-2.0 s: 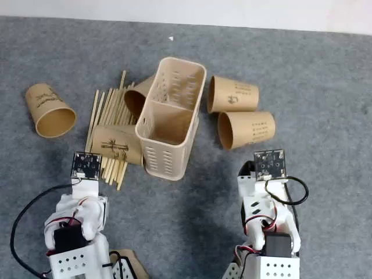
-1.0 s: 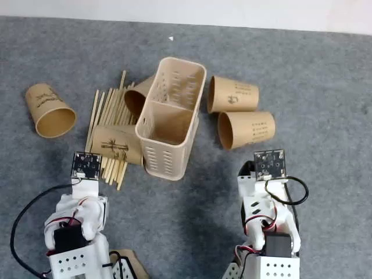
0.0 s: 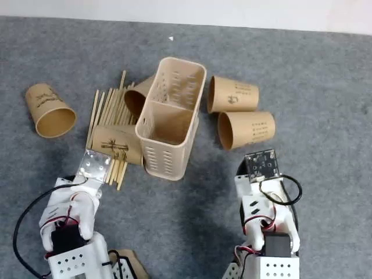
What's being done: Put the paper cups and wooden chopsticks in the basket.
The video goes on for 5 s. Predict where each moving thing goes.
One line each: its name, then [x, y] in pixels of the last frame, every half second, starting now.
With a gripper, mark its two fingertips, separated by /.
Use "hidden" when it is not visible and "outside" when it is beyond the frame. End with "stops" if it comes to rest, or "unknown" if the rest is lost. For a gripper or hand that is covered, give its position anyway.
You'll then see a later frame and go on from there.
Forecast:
brown paper cup: [50, 110] [50, 110] [50, 110] [50, 110] [48, 106] [46, 98] [80, 55] [149, 77] [175, 88] [177, 90] [179, 88]
left gripper: [78, 193]/[84, 195] [46, 166]/[55, 169] [14, 140]/[25, 143] [24, 119]/[46, 128] [30, 108]/[52, 116] [31, 102]/[37, 104] [56, 61]/[61, 63] [122, 82]/[127, 85] [148, 92]/[152, 95] [146, 83]/[167, 94] [117, 75]/[146, 88]
right gripper: [248, 165]/[257, 164] [247, 169]/[256, 168] [246, 174]/[255, 172] [243, 174]/[252, 173] stops

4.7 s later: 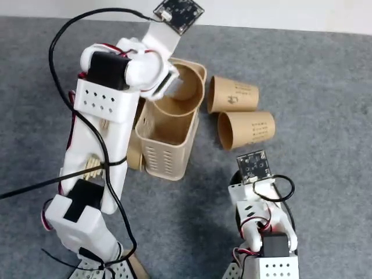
brown paper cup: [117, 149] [117, 149] [117, 149] [111, 147] [101, 144] [91, 140] [87, 156] [73, 179] [63, 191] [59, 193] [49, 187]
pile of wooden chopsticks: [110, 134] [110, 134] [110, 134] [109, 133] [106, 133] [103, 133] stops
left gripper: [145, 77]/[177, 93] [99, 74]/[125, 84] [88, 106]/[111, 118] [80, 119]/[102, 132] [57, 104]/[80, 114] [35, 88]/[58, 96] [100, 121]/[123, 137] [73, 143]/[94, 157] [53, 159]/[78, 172] [43, 178]/[65, 192] [38, 180]/[53, 192]

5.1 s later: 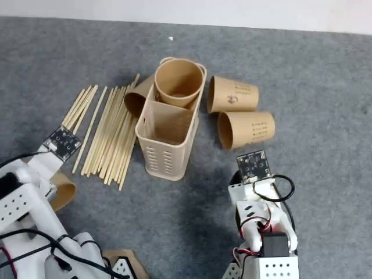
brown paper cup: [47, 185] [35, 162] [30, 145] [32, 138] [31, 134] [32, 134] [32, 134] [32, 134] [29, 130] [37, 133] [38, 133]
brown paper cup: [245, 130] [245, 130] [245, 130] [245, 128] [248, 122] [257, 123] [258, 124] [257, 118] [238, 138] stops
brown paper cup: [232, 95] [232, 95] [232, 95] [232, 94] [233, 90] [232, 91] [232, 93] [232, 82] stops
left gripper: [37, 180]/[51, 191] [36, 164]/[42, 167] [24, 141]/[30, 143] [21, 134]/[27, 136] [20, 130]/[26, 133] [21, 130]/[27, 133] [21, 130]/[27, 133] [21, 130]/[27, 133] [17, 126]/[23, 128] [25, 129]/[31, 131] [26, 129]/[32, 131]
right gripper: [242, 174]/[251, 173] [242, 173]/[252, 171] [245, 166]/[256, 164] [229, 145]/[246, 141] [225, 141]/[243, 136] [232, 144]/[249, 139] [234, 150]/[249, 144] [258, 135]/[266, 134] [271, 129]/[291, 128] [239, 159]/[257, 150] [229, 164]/[246, 155]

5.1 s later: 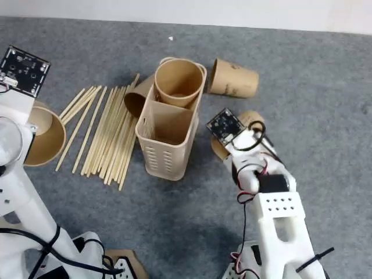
brown paper cup: [38, 133] [38, 134] [35, 127] [103, 104] [170, 81] [172, 86] [177, 83] stops
brown paper cup: [238, 137] [239, 137] [246, 124] [248, 116] [250, 109] [244, 110] [244, 106] [218, 97] [190, 90] [181, 87] [178, 78]
left gripper: [26, 129]/[32, 131] [26, 129]/[32, 131] [23, 124]/[28, 127] [85, 102]/[90, 104] [146, 79]/[152, 81] [147, 81]/[167, 88] [137, 62]/[160, 69] [71, 58]/[94, 59] [8, 58]/[30, 54] [9, 59]/[31, 55] [21, 68]/[43, 65]
right gripper: [228, 164]/[245, 155] [238, 157]/[244, 153] [262, 126]/[268, 124] [267, 116]/[272, 115] [271, 107]/[277, 106] [264, 108]/[270, 107] [265, 105]/[270, 104] [239, 98]/[245, 97] [212, 92]/[217, 90] [200, 83]/[209, 86] [200, 47]/[221, 68]

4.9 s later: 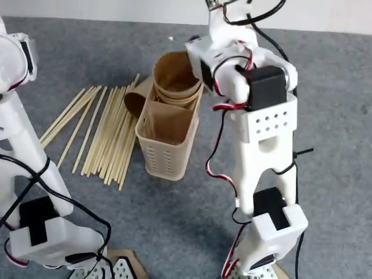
brown paper cup: [146, 96] [146, 96] [146, 96] [147, 94] [150, 83] [146, 63] [128, 50] [154, 69] [173, 83] [176, 77] [178, 75]
left gripper: [12, 61]/[34, 57] [58, 93]/[79, 100] [97, 99]/[116, 110] [116, 100]/[133, 110] [126, 79]/[139, 87] [130, 61]/[135, 65] [112, 49]/[117, 52] [129, 75]/[134, 78] [146, 86]/[152, 89] [144, 64]/[160, 68] [112, 52]/[136, 55]
right gripper: [191, 45]/[210, 65] [239, 54]/[265, 79] [265, 116]/[289, 120] [249, 165]/[269, 165] [246, 175]/[262, 176] [242, 177]/[258, 178] stops

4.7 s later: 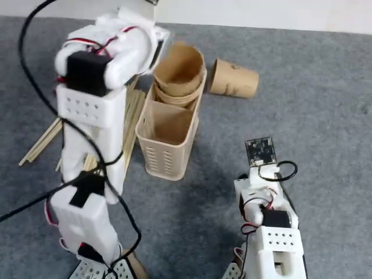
brown paper cup: [233, 79] [233, 79] [233, 79] [235, 77] [272, 76] [270, 77] [269, 77] [266, 89] [271, 59] [214, 74] [182, 79]
left gripper: [142, 51]/[165, 56] [92, 53]/[116, 55] [74, 85]/[96, 84] [71, 93]/[92, 93] [71, 93]/[92, 93] [71, 93]/[92, 93] [71, 93]/[92, 93] [71, 93]/[92, 93] [50, 112]/[75, 111] [54, 150]/[78, 145] [57, 166]/[81, 160]
right gripper: [241, 177]/[256, 178] [243, 176]/[258, 177] [253, 119]/[273, 119] [251, 91]/[267, 91] [292, 103]/[307, 106] [302, 57]/[320, 62] [275, 76]/[293, 79] [276, 90]/[284, 91] [287, 64]/[293, 65] [236, 80]/[242, 79] [204, 84]/[210, 83]

